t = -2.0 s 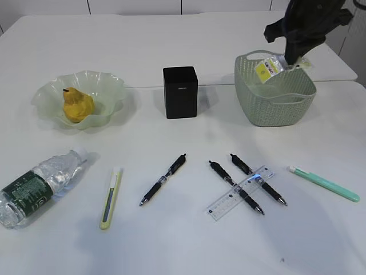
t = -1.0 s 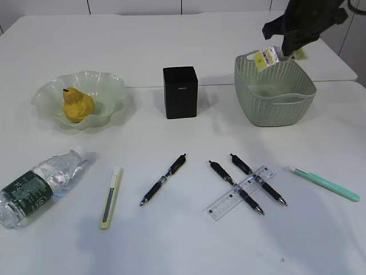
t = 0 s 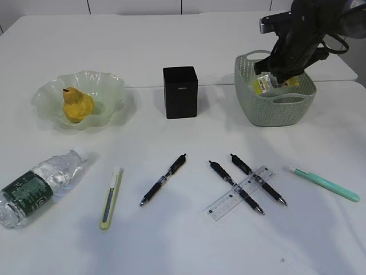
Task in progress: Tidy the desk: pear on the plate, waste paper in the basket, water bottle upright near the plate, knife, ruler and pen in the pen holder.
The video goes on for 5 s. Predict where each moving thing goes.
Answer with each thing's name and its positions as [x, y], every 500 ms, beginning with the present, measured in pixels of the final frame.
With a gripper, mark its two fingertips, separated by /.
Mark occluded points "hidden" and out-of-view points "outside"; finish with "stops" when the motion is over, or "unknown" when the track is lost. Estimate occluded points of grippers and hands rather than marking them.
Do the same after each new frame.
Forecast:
yellow and white waste paper wrapper: [276, 83] [277, 97] [278, 105] stops
robot's left gripper: outside outside outside outside outside outside outside outside outside/[5, 186] outside/[21, 190] [16, 158]/[38, 176]
robot's right gripper: [281, 80]/[281, 80] [283, 82]/[293, 80] [283, 85]/[297, 82] [299, 47]/[316, 43] [298, 31]/[315, 29] outside [344, 40]/[364, 39] outside outside outside outside

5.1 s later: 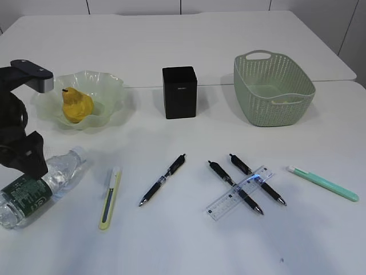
clear water bottle with green label: [39, 187] [39, 187] [39, 187] [39, 187] [39, 187] [39, 187] [40, 186] [41, 183] [41, 169] [41, 154] [41, 141]
robot's left gripper: [18, 155]/[40, 172] [33, 155]/[54, 171] [32, 150]/[55, 169] [39, 163]/[60, 181] [42, 168]/[62, 184] [47, 169]/[66, 185] [51, 173]/[64, 185] [56, 167]/[69, 176] [52, 146]/[67, 155] [45, 132]/[63, 136] [49, 130]/[69, 129]

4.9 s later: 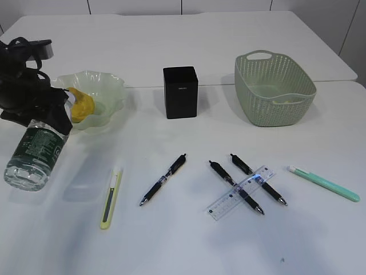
clear water bottle with green label: [41, 142] [40, 138] [39, 134] [29, 134] [15, 143] [8, 152] [4, 137] [9, 116] [28, 108] [38, 109] [36, 114]
robot's left gripper: [49, 129]/[68, 129] [49, 129]/[69, 127] [48, 118]/[68, 117] [30, 113]/[52, 111] [10, 128]/[33, 127] outside/[21, 143] outside/[16, 113] outside/[19, 97] [29, 85]/[53, 87] [39, 90]/[61, 91] [28, 98]/[51, 99]

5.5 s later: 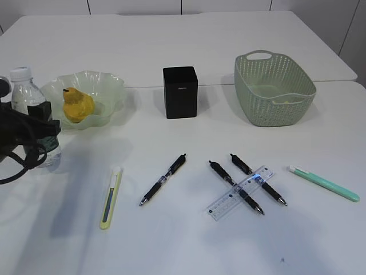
clear water bottle with green label: [34, 119] [37, 124] [38, 127] [38, 127] [38, 127] [42, 128] [41, 131] [41, 133] stops
robot's left gripper: [30, 105]/[52, 105] [33, 114]/[55, 115] [34, 115]/[56, 116] [34, 115]/[56, 116] [34, 115]/[56, 116] [35, 114]/[62, 116] [32, 122]/[64, 124] [28, 134]/[62, 135] [24, 124]/[60, 125] [18, 99]/[55, 100] [3, 53]/[42, 56]

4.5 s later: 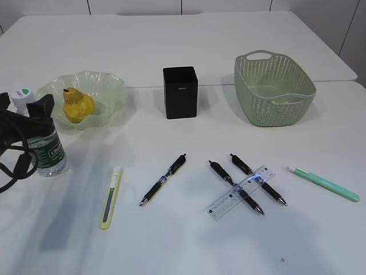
robot's left gripper: [17, 98]/[54, 99] [2, 51]/[42, 54] [12, 36]/[52, 48] [7, 32]/[44, 45] outside/[25, 77] outside/[26, 118] [6, 137]/[37, 132] [6, 138]/[36, 134] stops
robot's right gripper: outside outside outside outside outside outside outside outside outside [365, 156]/outside [343, 165]/[350, 148]

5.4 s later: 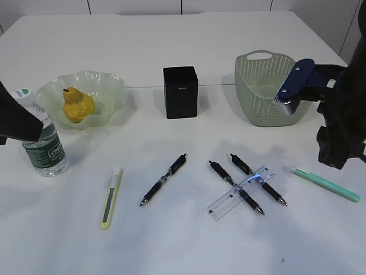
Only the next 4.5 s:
robot's left gripper: [9, 138]/[36, 134] [13, 141]/[40, 137] [14, 141]/[41, 138] [14, 141]/[41, 138] [14, 142]/[41, 138] [14, 141]/[41, 138] [14, 141]/[41, 138] [14, 141]/[41, 137] [15, 142]/[42, 139] [16, 143]/[43, 140]
robot's right gripper: [326, 163]/[331, 148] [323, 171]/[329, 158] [309, 161]/[315, 149] [308, 166]/[317, 148] [311, 168]/[319, 150] [321, 167]/[329, 149] [316, 177]/[323, 159] [317, 179]/[326, 161] [310, 187]/[318, 170] [310, 187]/[318, 170]

